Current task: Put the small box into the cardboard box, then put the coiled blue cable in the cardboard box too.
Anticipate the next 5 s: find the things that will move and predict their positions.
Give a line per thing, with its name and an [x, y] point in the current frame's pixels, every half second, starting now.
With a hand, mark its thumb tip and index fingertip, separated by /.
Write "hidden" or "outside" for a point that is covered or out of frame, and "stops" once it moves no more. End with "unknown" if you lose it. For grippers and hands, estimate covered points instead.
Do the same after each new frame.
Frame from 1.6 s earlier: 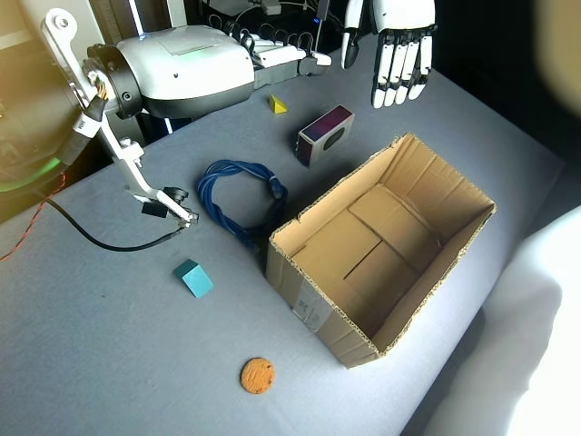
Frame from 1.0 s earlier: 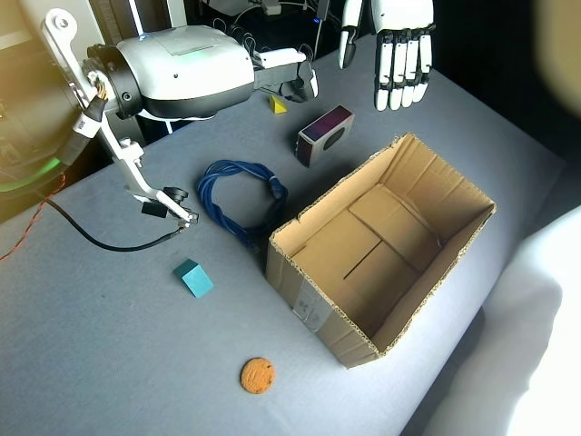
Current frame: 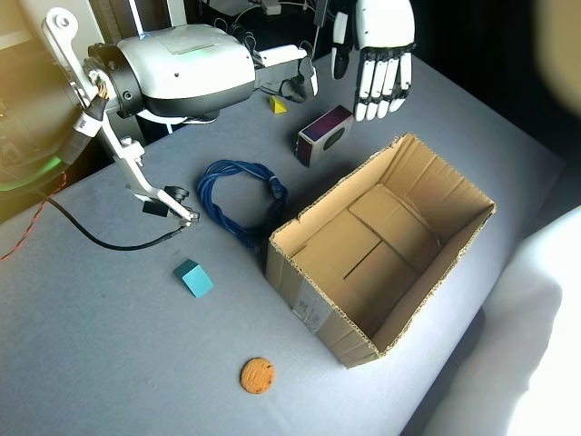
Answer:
small computer mouse box: [324, 135] [324, 135] [324, 135] [323, 135] [320, 133] [320, 133] [319, 130] [327, 123] [359, 120] [390, 123] [419, 120]
left robot hand: [217, 114] [219, 118] [221, 122] stops
right robot hand: [337, 77]/[359, 119] [331, 87]/[358, 129] [325, 95]/[354, 139] [314, 100]/[340, 146] [307, 106]/[331, 153] [303, 114]/[329, 161] [304, 118]/[325, 158] [317, 114]/[330, 141] [350, 112]/[364, 136] [381, 114]/[397, 137] [409, 112]/[426, 136]

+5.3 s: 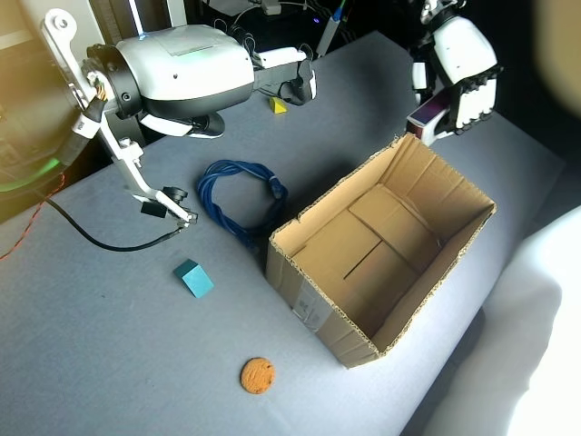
small computer mouse box: [436, 115] [459, 112] [482, 109] [476, 116] [451, 130] [433, 141] [421, 152] [390, 202] [352, 245] [342, 244] [342, 244]
left robot hand: [222, 127] [222, 126] [222, 126] [221, 125] [221, 125] [221, 126] [221, 126] [221, 126] [214, 130] [199, 125] [188, 143]
right robot hand: [423, 107]/[440, 133] [443, 103]/[462, 127] [463, 98]/[484, 121] [458, 103]/[475, 127] [437, 117]/[449, 143] [423, 128]/[433, 156] [412, 137]/[434, 175] [400, 144]/[445, 188] [401, 143]/[462, 184] [422, 133]/[486, 170] [429, 122]/[489, 158]

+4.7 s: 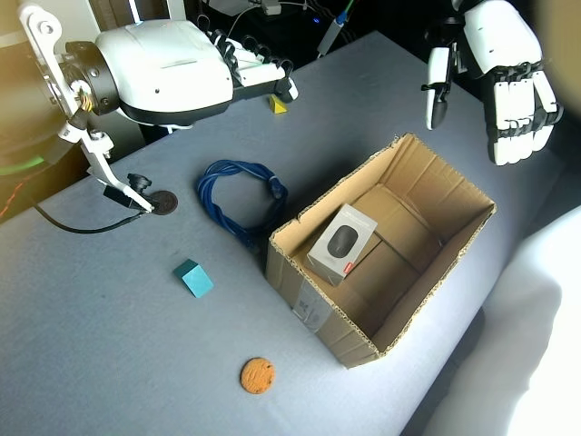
coiled blue cable: [242, 202] [242, 202] [242, 202] [242, 202] [242, 202] [242, 202] [243, 202] [245, 203] [246, 204] [250, 196] [262, 170]
left robot hand: [192, 121] [185, 159] [177, 196] [187, 214] [183, 229] [190, 227] [202, 225] [209, 222] [217, 215] [223, 206] [232, 184]
right robot hand: [433, 127]/[499, 163] [426, 118]/[482, 154] [419, 109]/[465, 144] [393, 103]/[430, 140] [383, 100]/[417, 138] [375, 95]/[403, 132] [364, 87]/[386, 126] [349, 79]/[366, 119] [342, 71]/[354, 109] [339, 68]/[348, 106] [340, 70]/[348, 107]

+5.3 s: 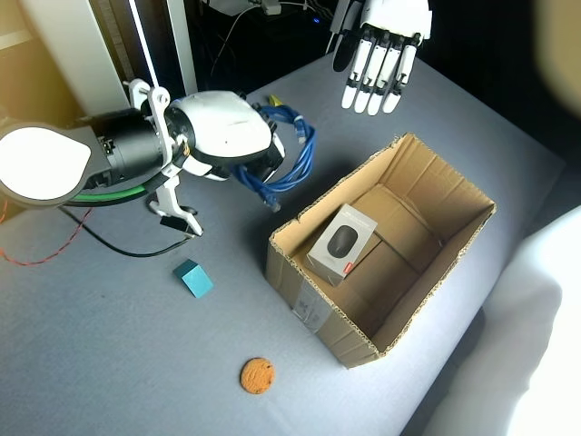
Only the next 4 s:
coiled blue cable: [271, 152] [299, 138] [331, 142] [372, 171] [413, 201] [425, 217] [406, 234] [374, 246] [371, 243]
left robot hand: [239, 169] [261, 158] [287, 162] [321, 189] [354, 216] [367, 230] [365, 231] [355, 223] [350, 208]

